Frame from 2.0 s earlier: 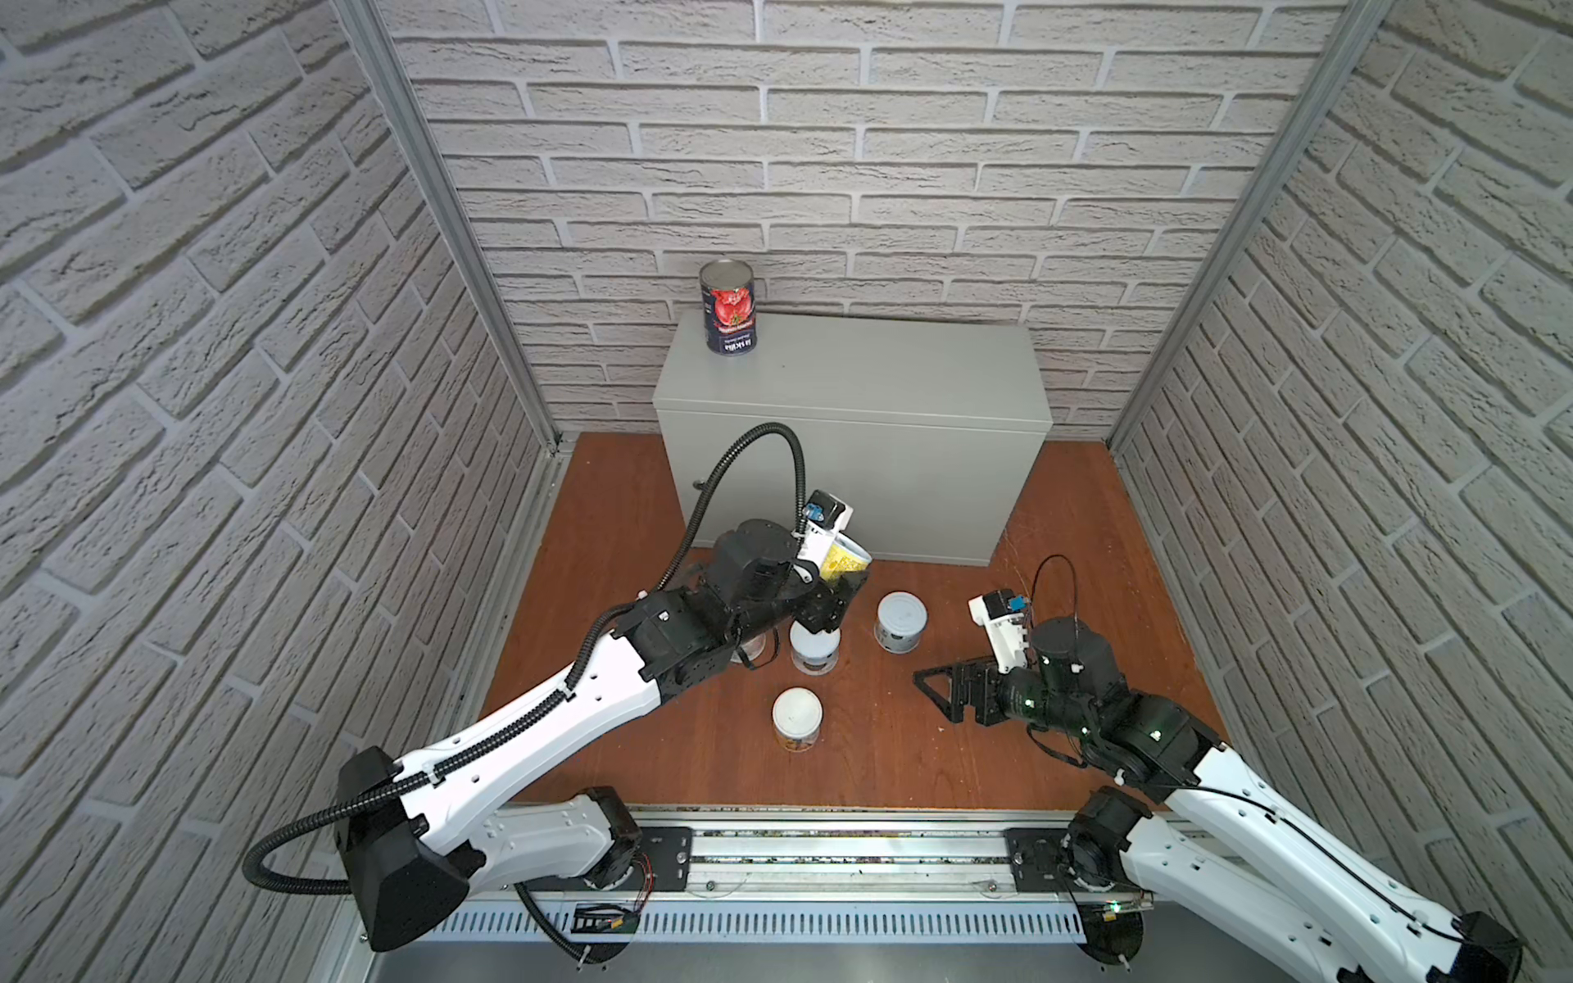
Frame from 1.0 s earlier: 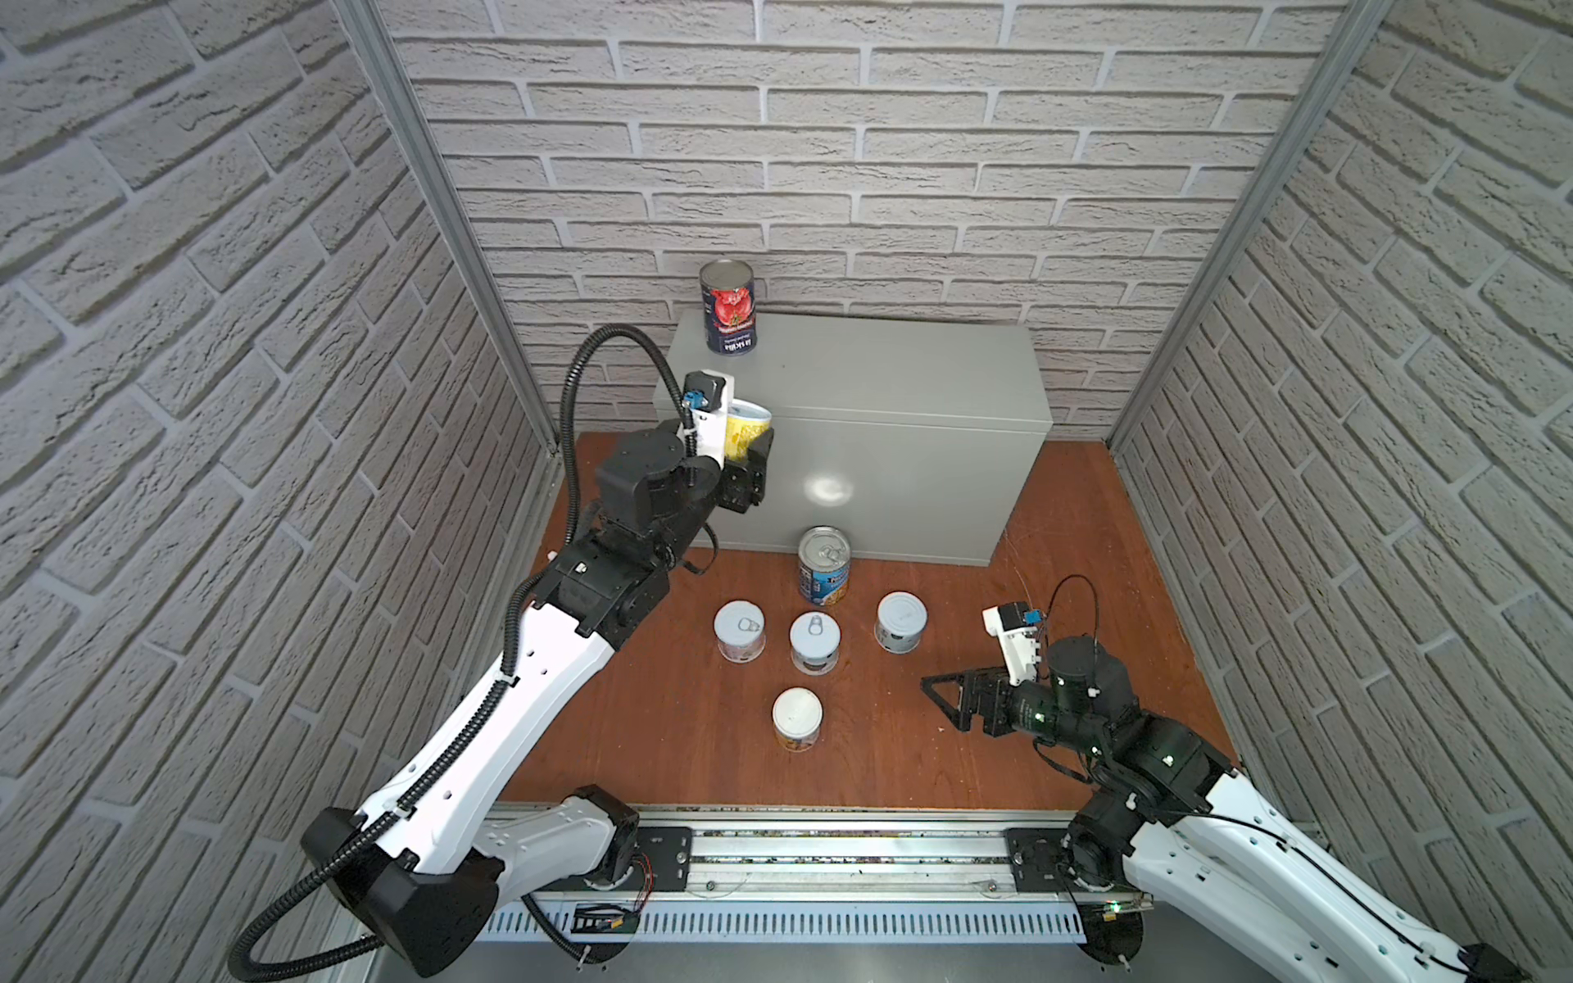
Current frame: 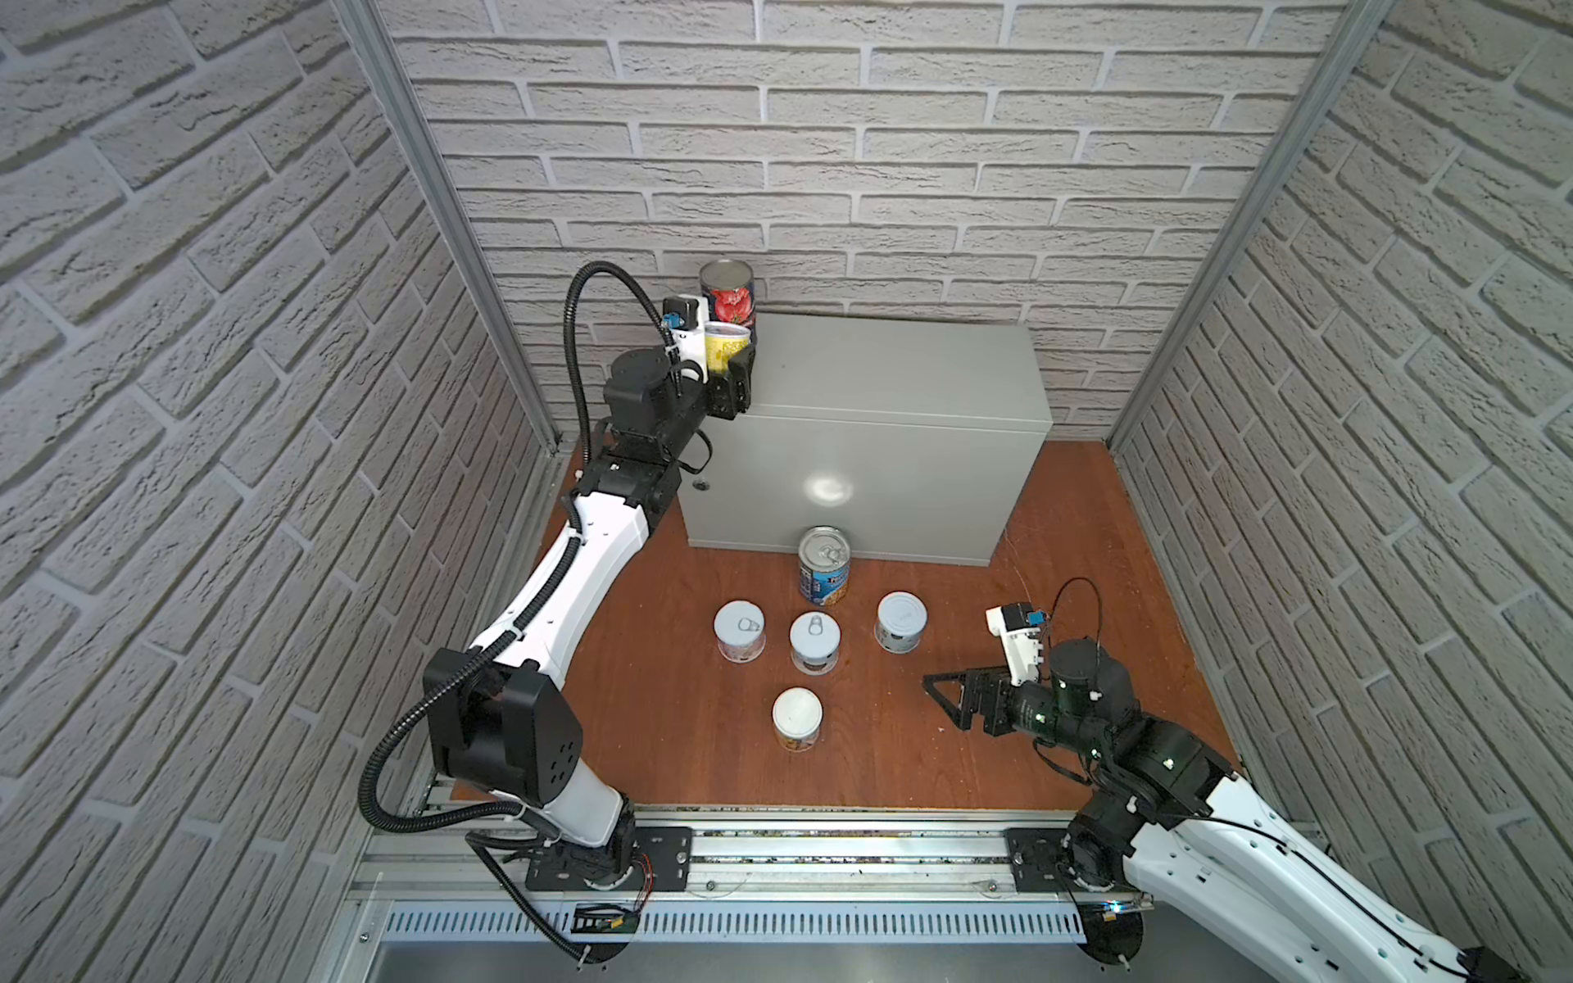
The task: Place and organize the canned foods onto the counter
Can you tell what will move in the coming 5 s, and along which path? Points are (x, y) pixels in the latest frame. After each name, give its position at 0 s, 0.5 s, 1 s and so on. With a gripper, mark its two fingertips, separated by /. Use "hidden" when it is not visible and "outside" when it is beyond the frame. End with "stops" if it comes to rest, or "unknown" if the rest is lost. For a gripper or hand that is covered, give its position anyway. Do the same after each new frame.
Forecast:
robot's left gripper: (699, 338)/(750, 348) (700, 343)/(748, 352) (703, 339)/(751, 349) (693, 332)/(756, 345) (700, 352)/(768, 362) (672, 388)/(744, 391) (648, 423)/(723, 419) (638, 498)/(712, 494) (631, 589)/(701, 587) (643, 607)/(711, 607) (635, 619)/(704, 618)
robot's right gripper: (923, 683)/(963, 677) (927, 685)/(972, 679) (940, 678)/(988, 671) (953, 674)/(1006, 666) (969, 676)/(1024, 668) (973, 680)/(1028, 672) (961, 684)/(1014, 676) (930, 665)/(979, 659) (879, 661)/(928, 655) (838, 687)/(888, 673) (809, 711)/(859, 692)

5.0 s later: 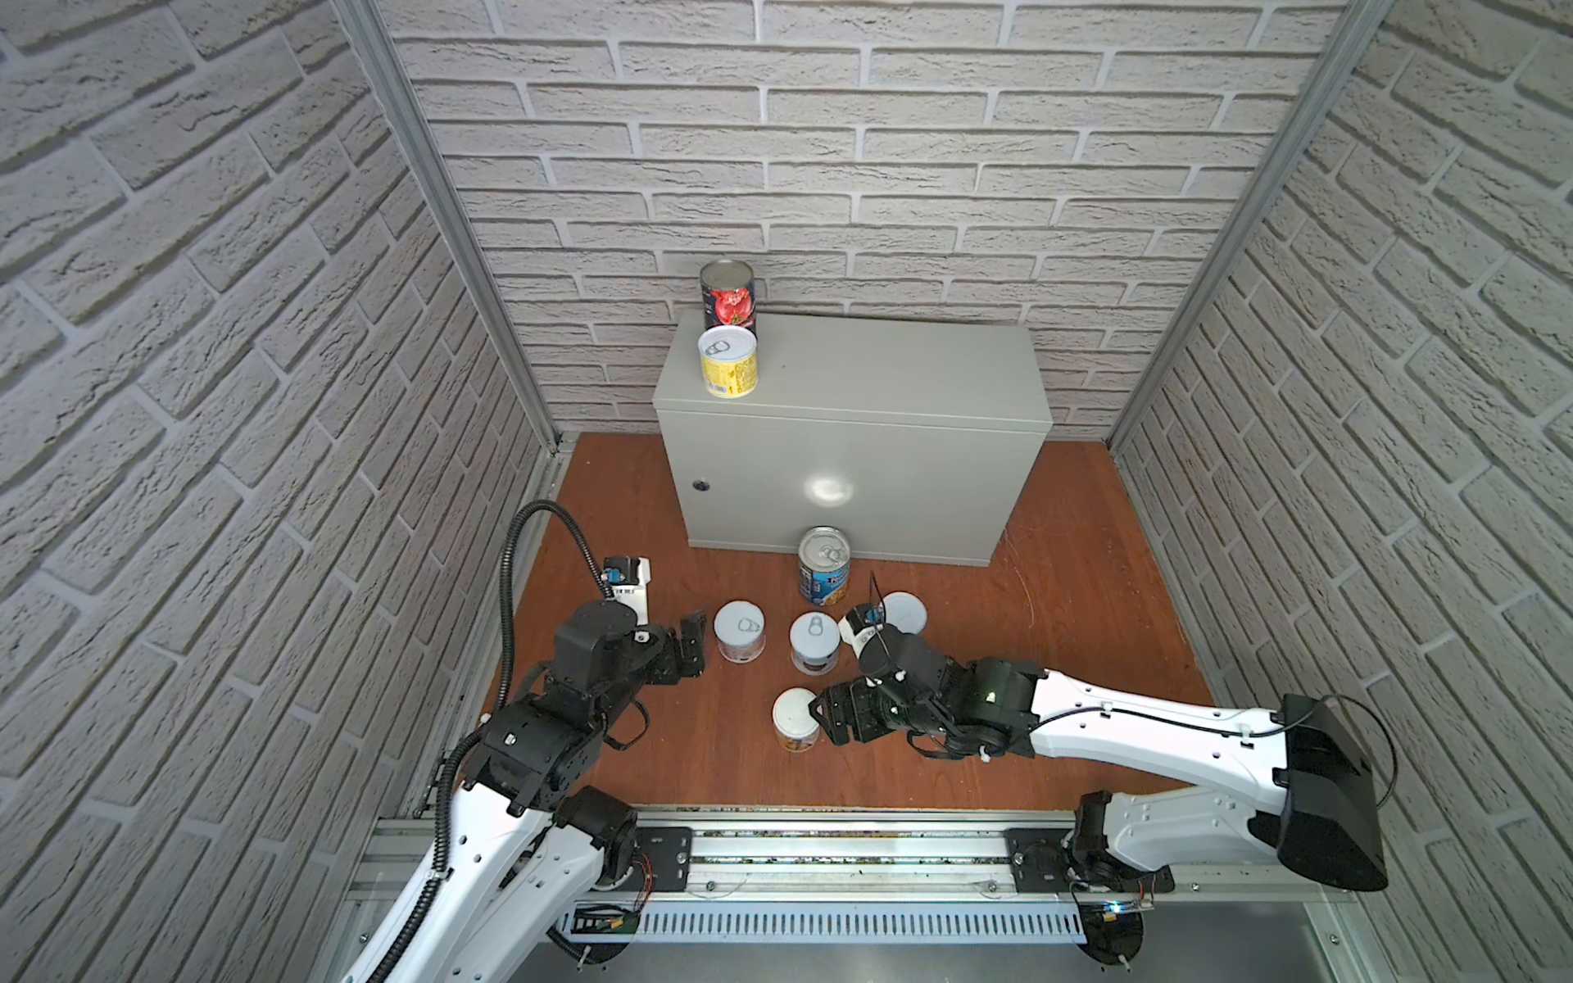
orange can with white lid: (796, 718) (796, 718) (796, 718) (796, 718) (796, 718) (802, 717) (819, 716) (847, 704) (862, 695) (861, 678) (865, 648)
robot's right gripper: (811, 710)/(862, 691) (787, 720)/(835, 700) (776, 722)/(821, 703) (774, 720)/(817, 701) (775, 728)/(817, 707) (777, 723)/(818, 703) (803, 708)/(846, 693) (843, 690)/(887, 677) (858, 684)/(901, 672) (840, 676)/(882, 663) (846, 650)/(890, 640)

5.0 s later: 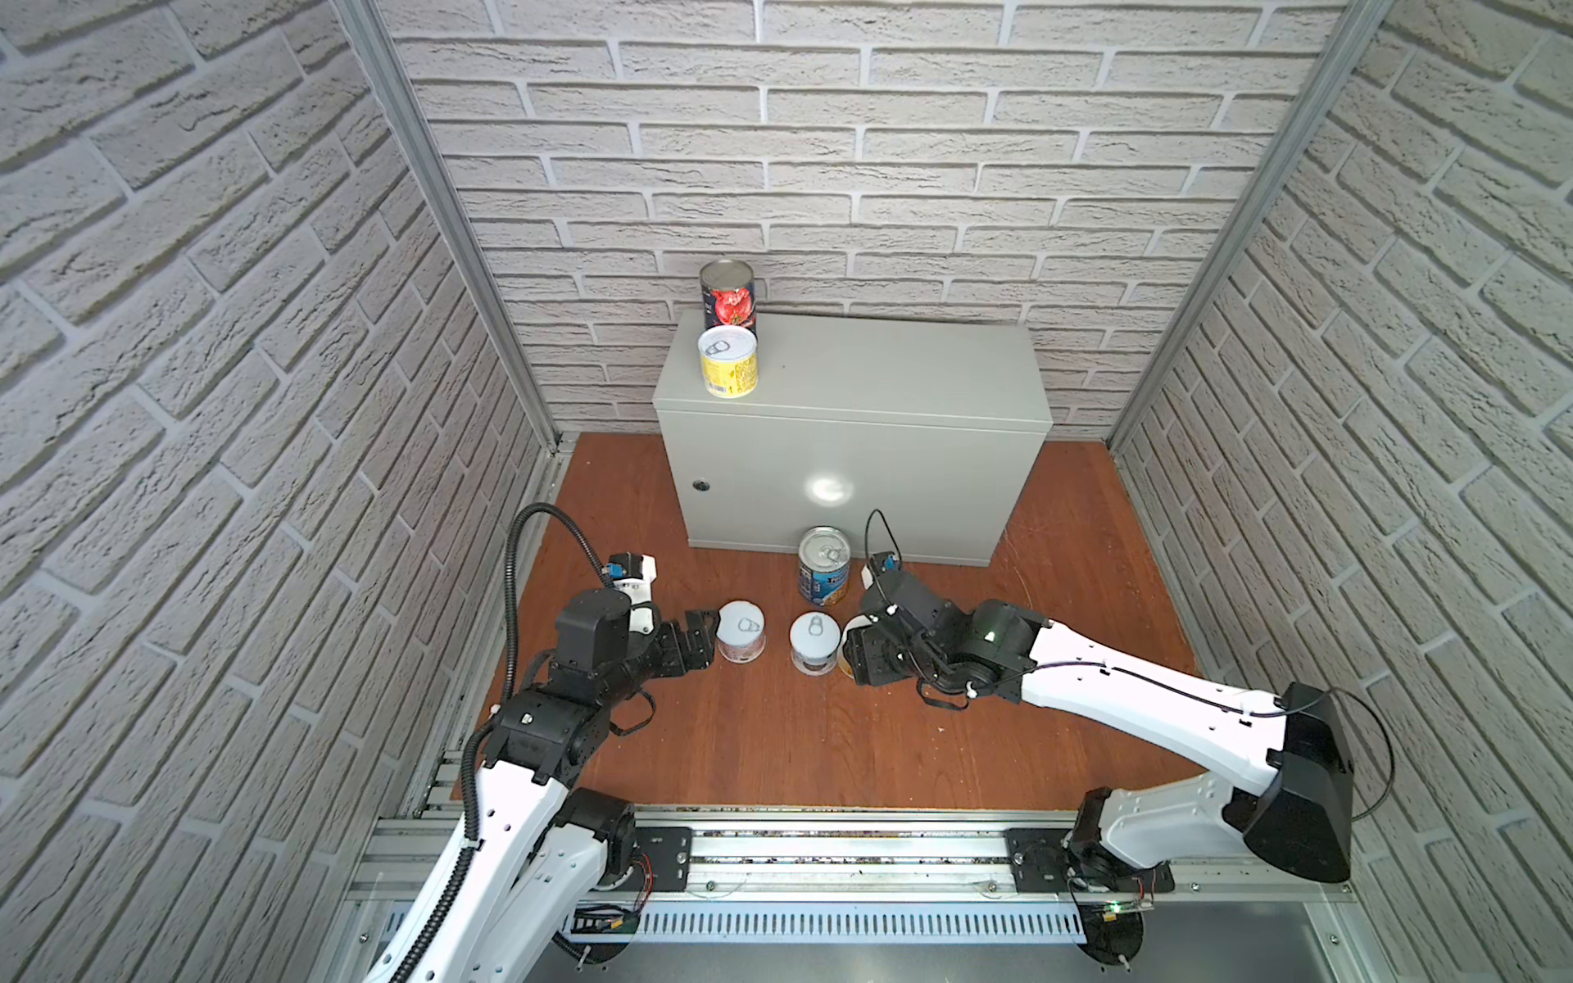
orange can with white lid: (865, 646) (892, 629) (904, 634) (903, 646) (895, 658) (885, 666) (876, 666) (870, 665) stops
robot's left gripper: (661, 624)/(720, 618) (724, 620)/(785, 645) (794, 615)/(847, 663) (822, 628)/(868, 686) (851, 644)/(886, 710) (870, 646)/(901, 715) (874, 647)/(903, 713) (876, 647)/(901, 700) (873, 648)/(896, 695) (868, 642)/(893, 684) (850, 641)/(877, 678)
robot's right gripper: (848, 649)/(891, 639) (879, 629)/(922, 623) (899, 634)/(942, 630) (897, 644)/(938, 639) (892, 656)/(931, 650) (885, 663)/(921, 657) (878, 665)/(911, 661) (873, 664)/(903, 664) (874, 659)/(903, 661) (873, 656)/(902, 659) (884, 646)/(920, 649)

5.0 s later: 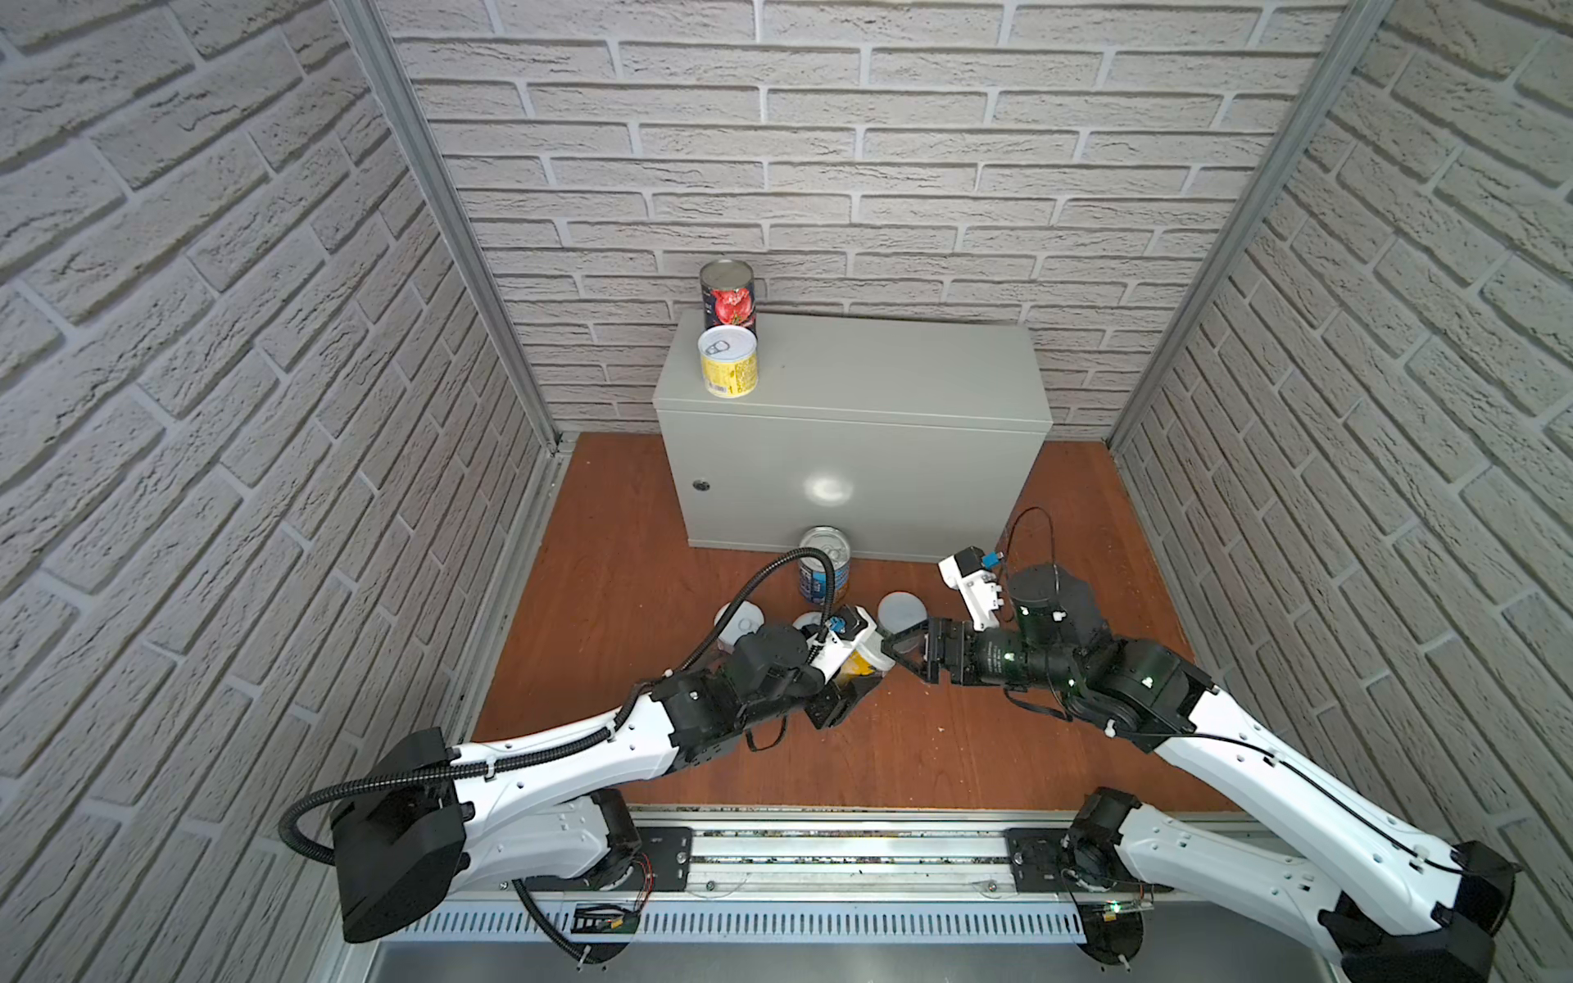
orange can with white lid: (865, 654) (863, 646) (868, 638) (886, 610) (919, 563) (930, 478) (937, 402) (916, 360) (887, 337) (851, 333) (827, 325)
robot's left gripper: (850, 641)/(877, 678) (847, 634)/(877, 668) (849, 628)/(879, 662) (862, 610)/(894, 644) (897, 543)/(932, 577) (904, 458)/(942, 492) (913, 379)/(954, 415) (887, 339)/(929, 370) (862, 325)/(903, 350) (828, 321)/(868, 342) (803, 308)/(844, 324)
robot's right gripper: (884, 646)/(920, 649) (897, 646)/(937, 651) (912, 657)/(964, 659) (923, 680)/(977, 680) (930, 682)/(979, 682) (936, 686)/(982, 687) stops

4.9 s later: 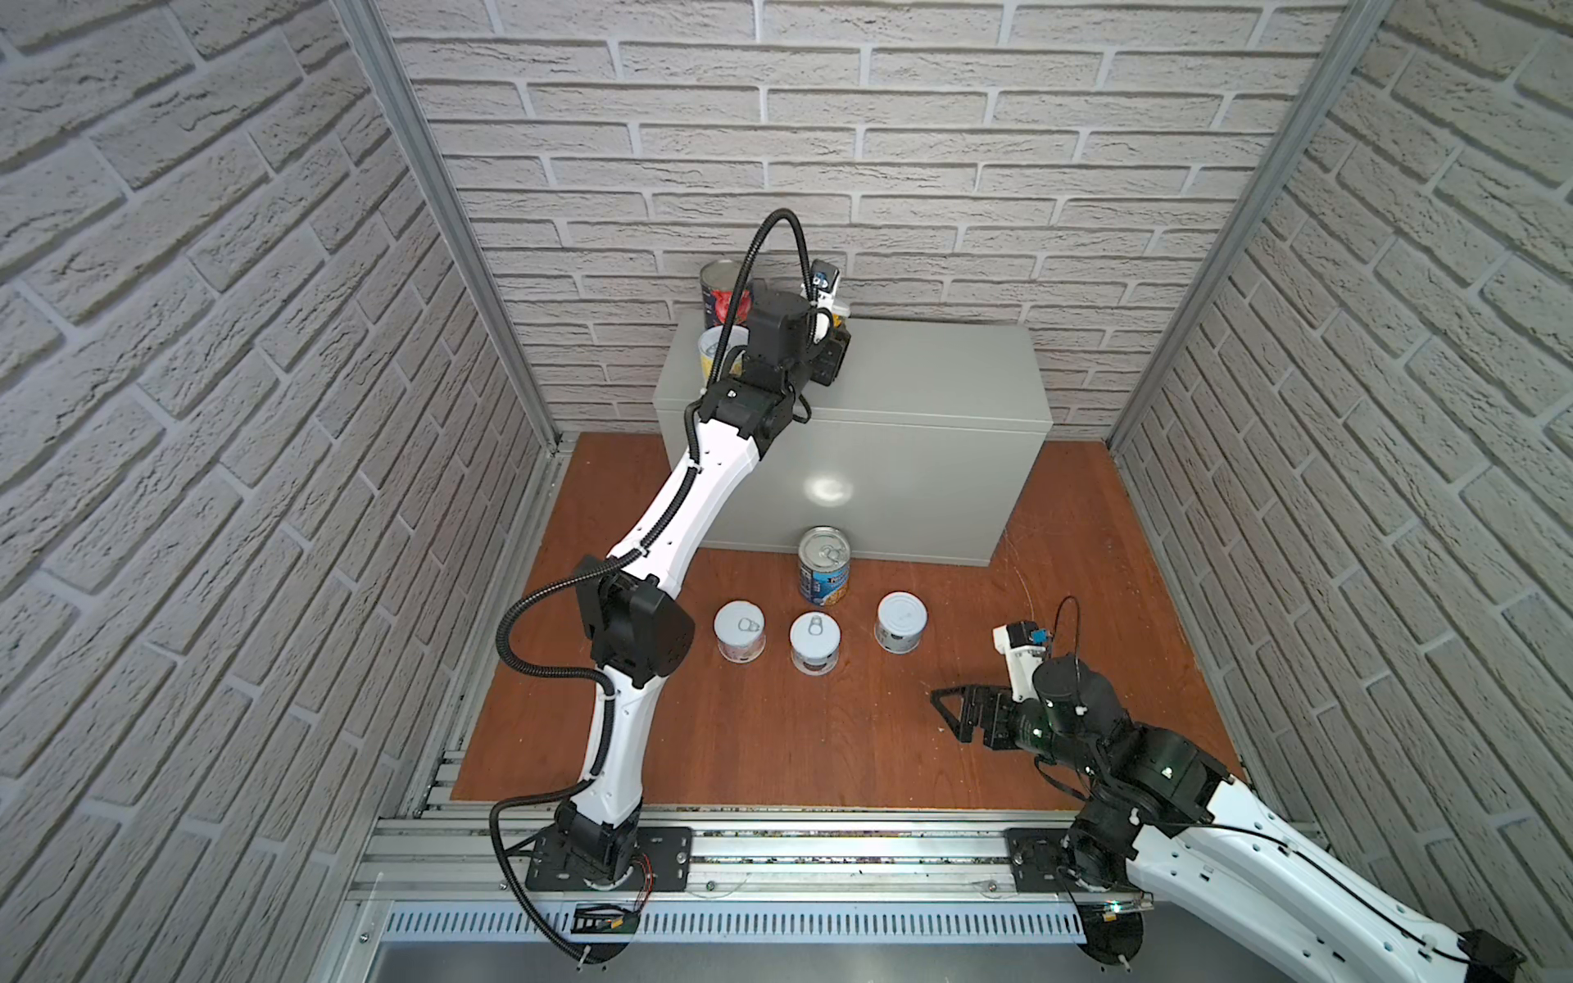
yellow can with pull-tab lid: (725, 361) (725, 361) (723, 361) (717, 365) (704, 372) stops
robot's left gripper: (806, 311)/(846, 327) (797, 302)/(838, 315) (790, 301)/(831, 311) (774, 312)/(837, 326) (770, 331)/(834, 345) (762, 346)/(829, 361) (767, 387)/(837, 408) (685, 498)/(765, 510) (647, 592)/(722, 599) (691, 620)/(756, 626) (751, 595)/(810, 600)
robot's right gripper: (933, 697)/(981, 698) (930, 699)/(981, 700) (929, 699)/(980, 699) (929, 699)/(979, 699) (930, 698)/(980, 698) (936, 699)/(986, 699) (940, 701)/(991, 701) (943, 692)/(995, 690) (924, 687)/(977, 685) (916, 666)/(967, 661) (931, 665)/(978, 657)

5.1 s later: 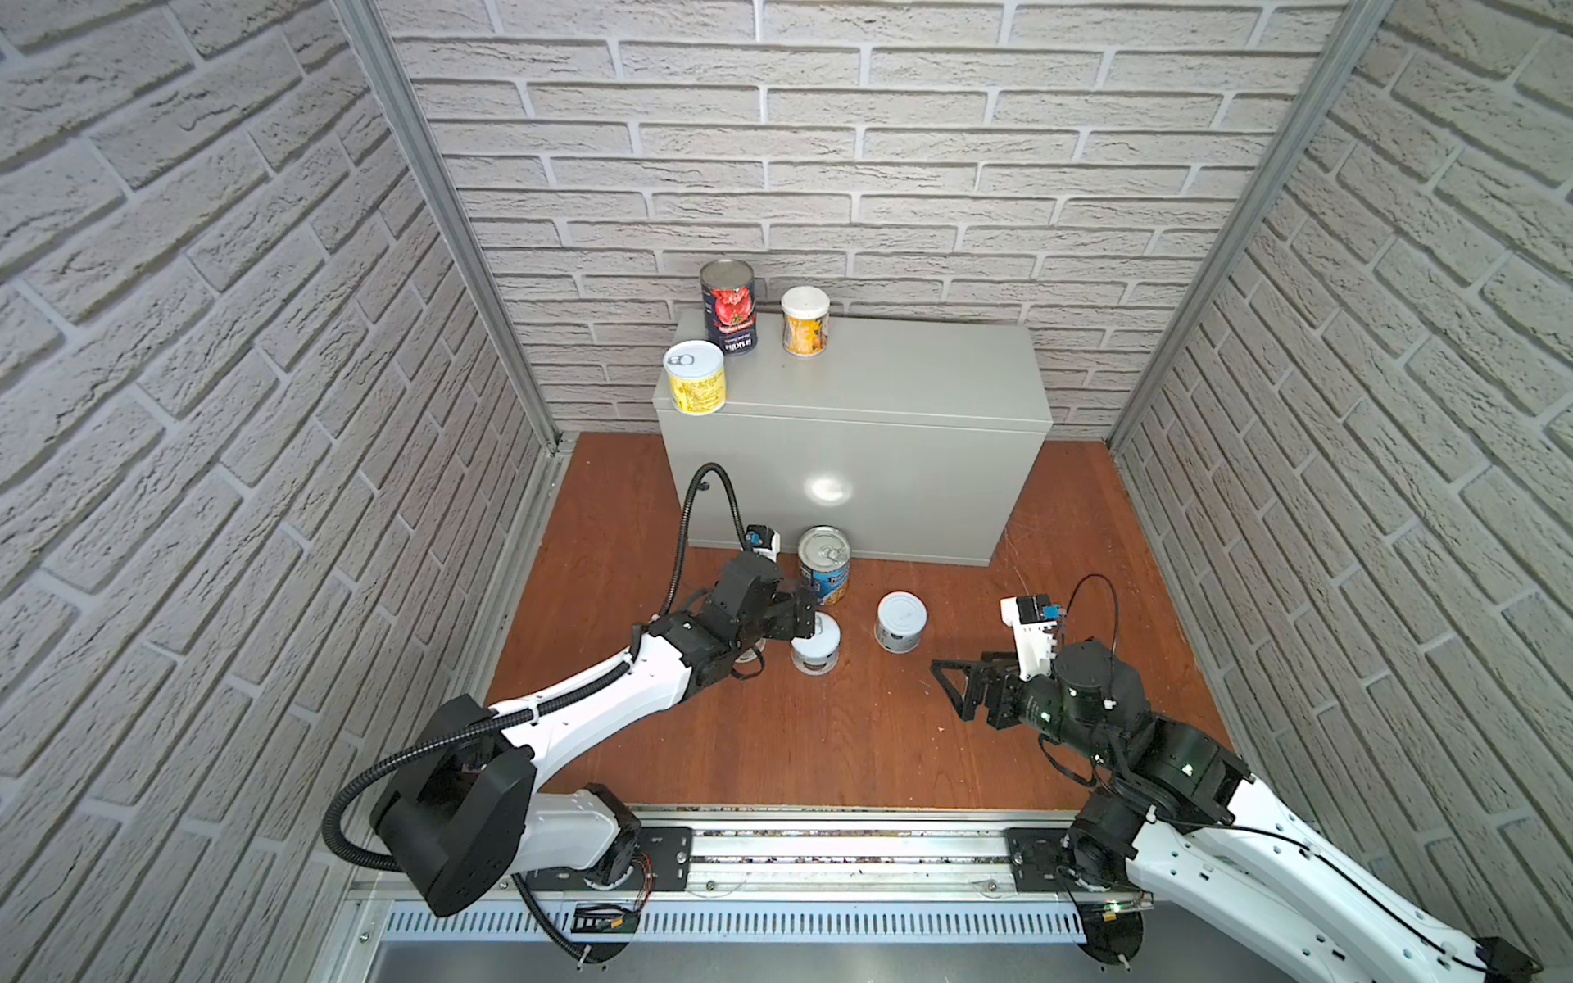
robot's left gripper: (755, 591)/(814, 596) (770, 590)/(827, 593) (789, 573)/(846, 579) (812, 553)/(870, 564) (800, 554)/(858, 569) (792, 556)/(849, 569) (796, 557)/(848, 569) (801, 554)/(849, 567) (803, 555)/(851, 566) (804, 559)/(853, 569) (810, 574)/(858, 584)
robot's right gripper: (933, 666)/(981, 658) (943, 668)/(992, 663) (945, 671)/(994, 666) (962, 676)/(1012, 671) (974, 682)/(1024, 678) (975, 682)/(1026, 679) (978, 688)/(1029, 685) (978, 689)/(1029, 687) (974, 688)/(1025, 687) (965, 685)/(1016, 683) (953, 682)/(1005, 678)

